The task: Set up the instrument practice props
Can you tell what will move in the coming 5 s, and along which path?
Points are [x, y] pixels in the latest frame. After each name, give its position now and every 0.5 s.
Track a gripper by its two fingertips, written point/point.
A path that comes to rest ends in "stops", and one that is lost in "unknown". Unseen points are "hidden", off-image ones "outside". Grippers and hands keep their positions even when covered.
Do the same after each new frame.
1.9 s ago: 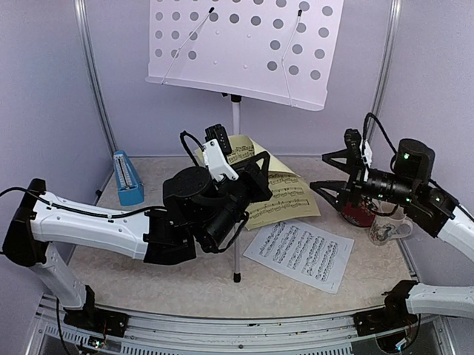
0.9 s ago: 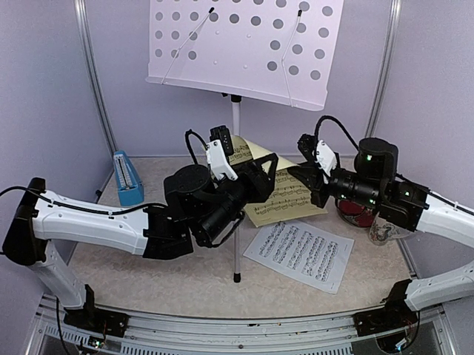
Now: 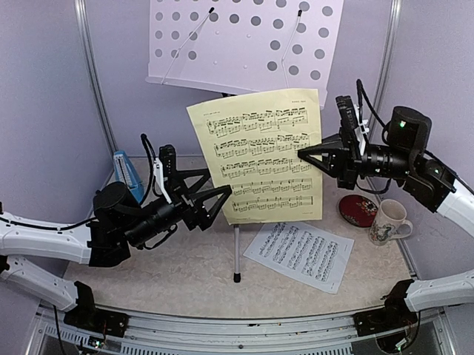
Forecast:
yellow sheet of music: [261, 154] [265, 148] [269, 141] [272, 138] [280, 121] [297, 77] [300, 46] [289, 37] [282, 38] [278, 37] [275, 33]
robot's left gripper: [210, 171]/[229, 188] [201, 202]/[216, 210] [234, 229]/[246, 239] [245, 236]/[256, 246] [243, 229]/[254, 242] [204, 173]/[218, 184] [169, 91]/[190, 99] [177, 62]/[199, 75] [181, 36]/[196, 48] [200, 40]/[210, 49] [185, 35]/[196, 44]
robot's right gripper: [300, 152]/[300, 152] [304, 145]/[304, 145] [309, 137]/[309, 137] [312, 133]/[312, 133] [316, 122]/[316, 122] [341, 75]/[341, 75] [345, 29]/[345, 29] [331, 28]/[331, 28] [324, 25]/[324, 25] [325, 21]/[325, 21] [322, 17]/[322, 17]

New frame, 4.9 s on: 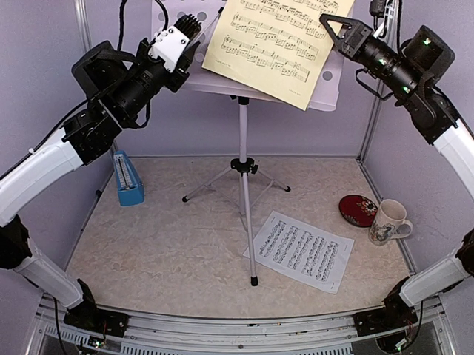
yellow sheet of music: [276, 33] [272, 31] [266, 33] [267, 35] [253, 34] [250, 26] [245, 22] [226, 27] [216, 28] [207, 29] [198, 30]
robot's left gripper: [187, 34]/[198, 44] [193, 40]/[196, 43] [195, 43]/[196, 44] [187, 45]/[188, 46] [192, 46]/[193, 47] [193, 46]/[194, 46] [193, 46]/[194, 46] stops
robot's right gripper: [323, 17]/[323, 17] [321, 16]/[321, 16] [311, 17]/[311, 17] [315, 15]/[316, 15] [297, 11]/[297, 11] [284, 7]/[284, 7] outside [262, 7]/[262, 7] [263, 5]/[263, 5] [241, 4]/[241, 4] [236, 5]/[236, 5]

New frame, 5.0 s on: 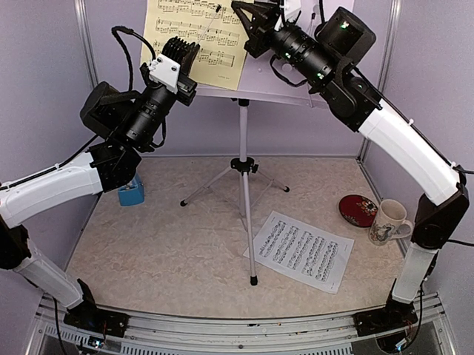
robot's left gripper: [197, 46]/[198, 47] [198, 47]/[198, 47] [198, 47]/[199, 47] [198, 47]/[199, 47] [198, 46]/[208, 52] [202, 56]/[222, 69] [201, 84]/[226, 101] [213, 154]/[233, 173] [228, 200]/[249, 218] [240, 212]/[261, 225] [234, 205]/[254, 215]
robot's right gripper: [236, 4]/[236, 4] [232, 4]/[232, 4] [232, 11]/[233, 11] [233, 9]/[233, 9] [231, 9]/[231, 9] [225, 14]/[235, 7] [227, 19]/outside [241, 77]/[265, 45] [249, 198]/[260, 173] [288, 202]/[302, 195] [299, 209]/[316, 206]

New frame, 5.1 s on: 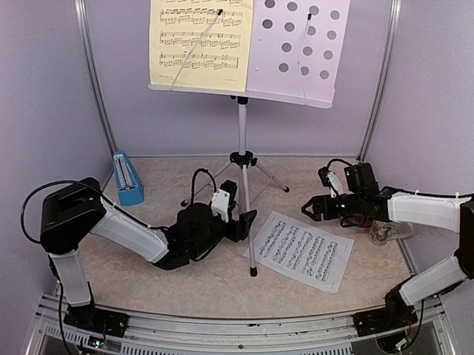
white sheet of music: [299, 251] [299, 251] [299, 251] [295, 251] [291, 250] [291, 250] [291, 250] [291, 250] [291, 250] [289, 250] [286, 249]
robot's left gripper: [235, 203]/[254, 212] [233, 201]/[253, 210] [234, 200]/[253, 210] [234, 200]/[254, 210] [234, 200]/[254, 210] [232, 198]/[253, 209] [222, 215]/[237, 225] [228, 237]/[234, 241] [235, 239]/[239, 242] [239, 243]/[242, 246] [241, 242]/[243, 244]
robot's right gripper: [303, 209]/[320, 207] [324, 214]/[341, 219] [344, 235]/[364, 244] [340, 238]/[353, 245] [347, 232]/[347, 232] [342, 217]/[355, 224] [337, 224]/[352, 232] [333, 226]/[347, 234] [335, 231]/[348, 239] [333, 230]/[342, 235] [331, 228]/[338, 232]

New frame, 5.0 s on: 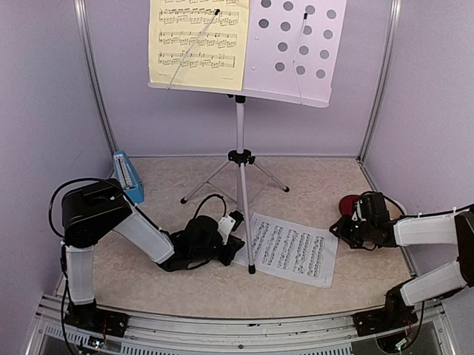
white sheet of music: [286, 249] [292, 237] [304, 220] [314, 195] [309, 203] [306, 208] [307, 204] [308, 200] [307, 183] [277, 106] [222, 51]
robot's left gripper: [241, 242]/[243, 244] [239, 243]/[241, 245] [235, 224]/[244, 234] [276, 182]/[286, 202] [284, 183]/[290, 206] [286, 173]/[290, 197] [297, 175]/[298, 188] [298, 187]/[298, 187] [282, 166]/[282, 166] [236, 89]/[236, 90] [174, 35]/[174, 35]
robot's right gripper: [331, 228]/[338, 232] [335, 232]/[335, 232] [345, 187]/[345, 187] [349, 167]/[349, 167] [338, 172]/[338, 172] [330, 178]/[330, 178] [326, 176]/[326, 176] [327, 172]/[327, 172] [343, 144]/[358, 125] [339, 100]/[360, 91] [329, 72]/[349, 69]

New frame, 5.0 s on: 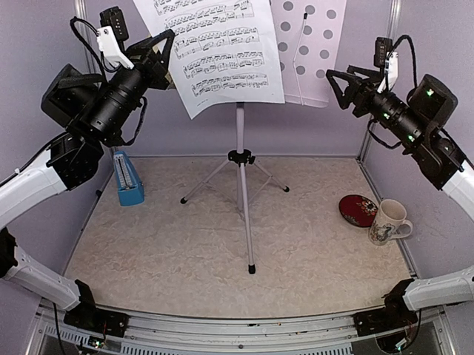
white sheet of music: [217, 46] [205, 15] [234, 26] [236, 28] [236, 28] [237, 28] [238, 29] [240, 30] [250, 31] [273, 32] [283, 34]
robot's left gripper: [171, 33]/[171, 33] [161, 1]/[161, 1] [191, 7]/[191, 7] [196, 7]/[196, 7] [197, 8]/[197, 8] [198, 8]/[198, 8] [199, 8]/[200, 8] [203, 8]/[204, 8] [208, 7]/[208, 7] [240, 9]/[240, 9] [258, 14]/[258, 14]
robot's right gripper: [328, 72]/[348, 69] [318, 59]/[335, 58] [304, 51]/[320, 52] [315, 48]/[336, 51] [327, 38]/[343, 41] [298, 41]/[312, 44] [291, 43]/[300, 45] [293, 42]/[295, 43] stops

